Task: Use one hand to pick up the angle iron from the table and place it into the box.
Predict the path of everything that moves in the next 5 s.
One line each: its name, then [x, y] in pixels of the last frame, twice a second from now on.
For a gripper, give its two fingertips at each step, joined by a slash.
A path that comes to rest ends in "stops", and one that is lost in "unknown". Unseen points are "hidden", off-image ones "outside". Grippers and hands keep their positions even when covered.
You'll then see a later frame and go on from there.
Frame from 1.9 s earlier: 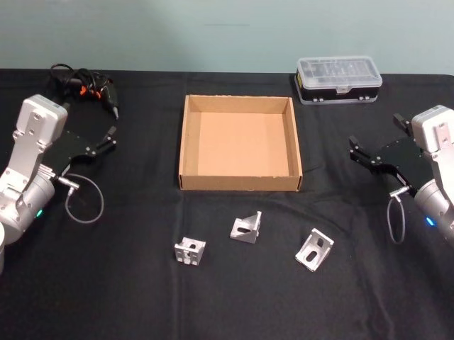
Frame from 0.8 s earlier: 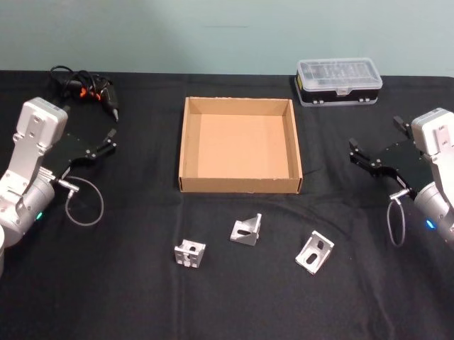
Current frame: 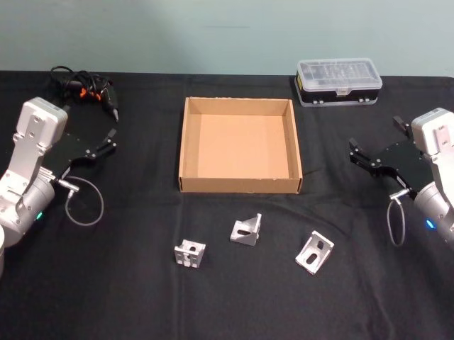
robot's right gripper: [353, 142]/[395, 120] [347, 163]/[388, 136] [342, 230]/[374, 191] [323, 261]/[351, 222] [309, 258]/[340, 224] [308, 252]/[340, 221] [306, 249]/[338, 219] [307, 248]/[336, 221] [313, 241]/[329, 227] [321, 237]/[325, 233] [323, 235]/[326, 232]

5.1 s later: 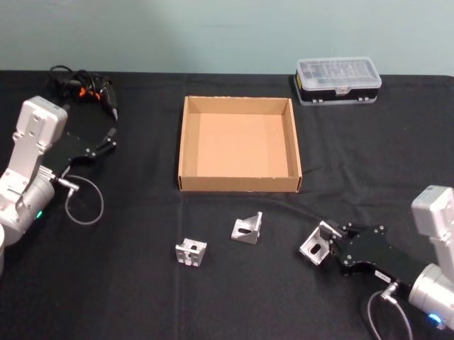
silver angle bracket: [320, 243] [326, 192] [300, 127] [269, 108] [256, 117] [250, 127] stops
robot's right gripper: [323, 231]/[327, 227] [331, 178]/[335, 175] [311, 105]/[315, 102] [270, 97]/[274, 95] [255, 104]/[258, 101] [252, 115]/[255, 113] [246, 118]/[259, 108] [243, 117]/[270, 97] [251, 131]/[282, 98] [262, 233]/[280, 187] [254, 250]/[270, 205]

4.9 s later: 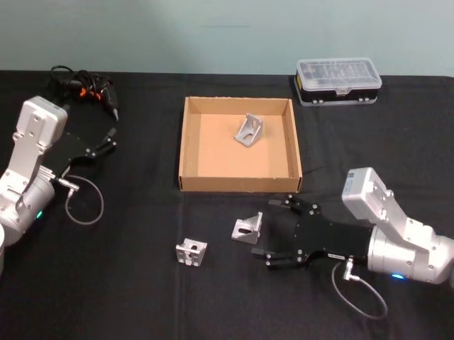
silver angle bracket: [247, 229] [247, 229] [247, 229] [247, 229] [247, 229] [248, 228] [250, 225] [250, 225] [249, 221] [248, 194] [251, 156]
robot's right gripper: [255, 252]/[271, 206] [248, 251]/[265, 208] [244, 250]/[264, 211] [239, 245]/[260, 208] [236, 240]/[258, 204] [237, 238]/[256, 207] [242, 230]/[252, 214] [242, 230]/[252, 214] [242, 230]/[252, 214] [239, 206]/[249, 190] [241, 155]/[254, 141]

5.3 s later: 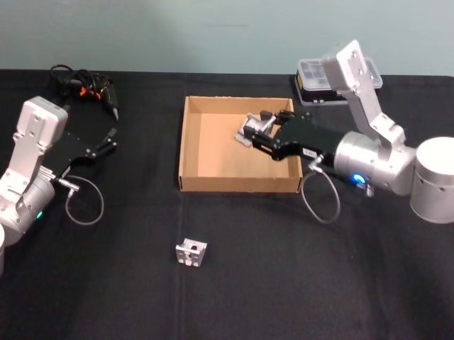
silver angle bracket: [258, 128] [263, 131] [266, 134] [266, 139] [266, 144] [266, 148] [265, 152] hidden hidden [265, 152] [265, 152]
robot's right gripper: [248, 131]/[261, 118] [254, 128]/[268, 117] [256, 136]/[269, 126] [255, 141]/[269, 131] [255, 146]/[269, 136] [252, 148]/[271, 134] [247, 151]/[277, 130] [237, 130]/[268, 106] [205, 187]/[229, 148] [184, 251]/[202, 204] [179, 278]/[196, 232]

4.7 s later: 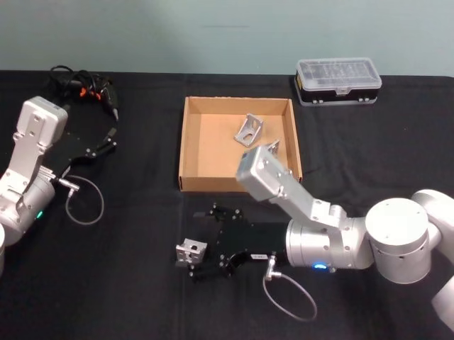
silver angle bracket: [190, 252] [190, 252] [190, 252] [190, 252] [190, 253] [189, 249] [189, 234] [188, 191] [200, 138] [213, 122] [220, 130]
robot's right gripper: [181, 266]/[197, 219] [178, 280]/[195, 235] [174, 280]/[191, 236] [174, 281]/[191, 236] [176, 271]/[187, 244] [182, 261]/[185, 254] [184, 254]/[186, 249] [179, 197]/[182, 192] [193, 133]/[197, 130] [209, 118]/[213, 116] [214, 131]/[217, 129]

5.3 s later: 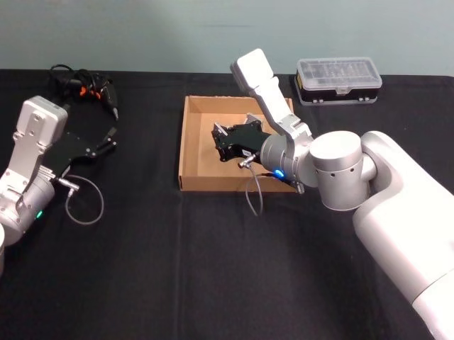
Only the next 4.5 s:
silver angle bracket: [222, 136] [223, 142] [224, 147] stops
robot's right gripper: [216, 135]/[219, 133] [215, 143]/[219, 141] [210, 146]/[221, 138] [202, 150]/[228, 132] [205, 116]/[241, 94] [257, 122]/[294, 102] [269, 134]/[306, 114] stops

